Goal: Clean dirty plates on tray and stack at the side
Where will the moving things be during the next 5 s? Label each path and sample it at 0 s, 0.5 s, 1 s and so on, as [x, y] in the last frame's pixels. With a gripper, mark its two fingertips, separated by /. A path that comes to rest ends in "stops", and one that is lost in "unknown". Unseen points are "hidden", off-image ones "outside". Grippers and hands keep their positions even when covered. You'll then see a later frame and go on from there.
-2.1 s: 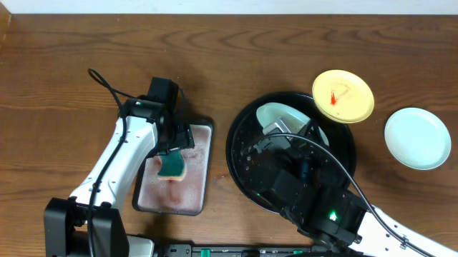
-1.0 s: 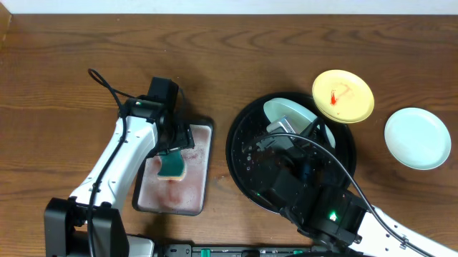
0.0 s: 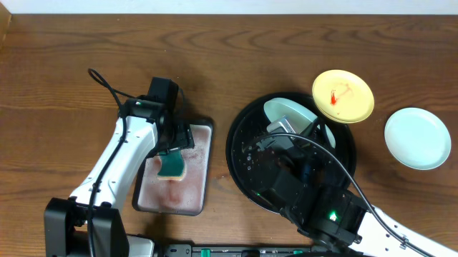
pale green plate: [299, 126] [326, 120] [405, 135] [418, 137] stops
yellow plate: [343, 96] [343, 96] [343, 96] [343, 96] [340, 97] [336, 97] [327, 106] [310, 126] [292, 146] [285, 153] [285, 153]
robot's left gripper: [159, 148]/[187, 142] [159, 148]/[187, 142] [159, 148]/[187, 142] [159, 148]/[187, 142] [159, 148]/[187, 142] [159, 148]/[187, 142] [159, 148]/[187, 142] [159, 148]/[187, 142] [159, 148]/[187, 142] [164, 147]/[189, 141] [172, 155]/[174, 154]
robot's right gripper: [319, 120]/[319, 120] [356, 122]/[356, 122] [448, 161]/[448, 161] [443, 144]/[448, 159] [360, 106]/[375, 112] [358, 112]/[369, 119] [362, 116]/[362, 116] [325, 137]/[325, 137] [312, 148]/[322, 150] [311, 144]/[325, 144] [311, 147]/[324, 146]

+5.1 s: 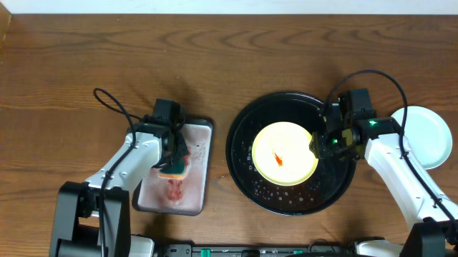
green and yellow sponge: [174, 159] [176, 148] [227, 128] [278, 146] [276, 152] [280, 149] [284, 146] [287, 145] [289, 149] [291, 152] [282, 152]
robot's left gripper: [172, 155]/[174, 155] [176, 140]/[177, 140] [223, 122]/[225, 122] [282, 143]/[283, 142] [276, 153]/[277, 153] [262, 139]/[264, 139] [287, 140]/[288, 140] [284, 150]/[285, 150] [256, 149]/[258, 149] [292, 149]/[294, 149] [278, 158]/[280, 158]
robot's right gripper: [311, 147]/[324, 146] [313, 148]/[325, 148] [314, 146]/[321, 146] [314, 148]/[314, 148] stops

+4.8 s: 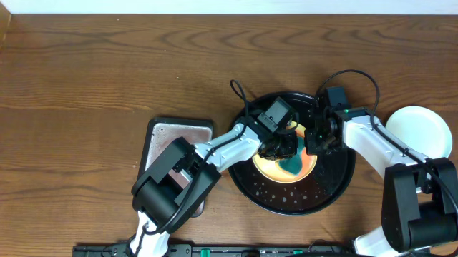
yellow plate: [284, 151] [283, 150] [283, 150] [282, 150] [281, 150] [286, 145] [291, 138] [288, 133] [293, 133] [296, 133] [297, 133]
green and yellow sponge: [292, 153] [267, 149] [252, 141] [200, 154] [174, 163] stops
robot's left gripper: [295, 154]/[296, 154] [254, 149]/[256, 149] [247, 136]/[249, 136] [177, 135]/[178, 134] [170, 161]/[183, 157] [163, 159]/[190, 152] stops
robot's right gripper: [315, 148]/[315, 148] [314, 149]/[314, 149] [314, 148]/[314, 148] [313, 148]/[313, 148] [311, 148]/[311, 148] [320, 135]/[320, 135] [322, 132]/[322, 132] [311, 134]/[311, 134] [314, 132]/[314, 132] stops

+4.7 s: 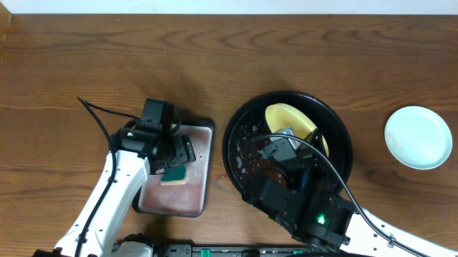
yellow plate: [297, 133] [297, 133] [297, 133] [297, 133] [297, 133] [317, 123] [375, 122] [417, 133] [419, 136] stops
robot's right gripper: [317, 131]/[317, 131] [317, 131]/[317, 131] [317, 131]/[317, 131] [317, 131]/[317, 131] [317, 131]/[317, 131] [346, 128]/[346, 128] [426, 141]/[426, 141] [436, 157]/[438, 162] [410, 110]/[419, 118] [316, 136]/[328, 132] [289, 152]/[319, 134]

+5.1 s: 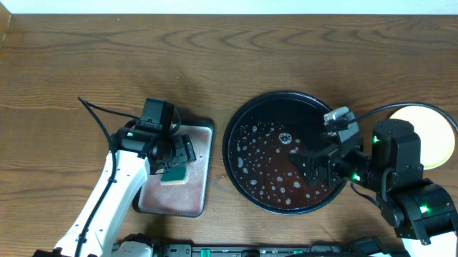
robot's left gripper: [163, 159]/[191, 151] [163, 159]/[191, 151] [163, 159]/[191, 151] [163, 159]/[191, 151] [163, 159]/[191, 151] [152, 146]/[185, 138] [120, 146]/[158, 142] [124, 146]/[160, 142] [128, 148]/[163, 145] stops
robot's right gripper: [290, 156]/[319, 139] [305, 151]/[343, 122] [317, 155]/[356, 140] [317, 153]/[355, 140] stops

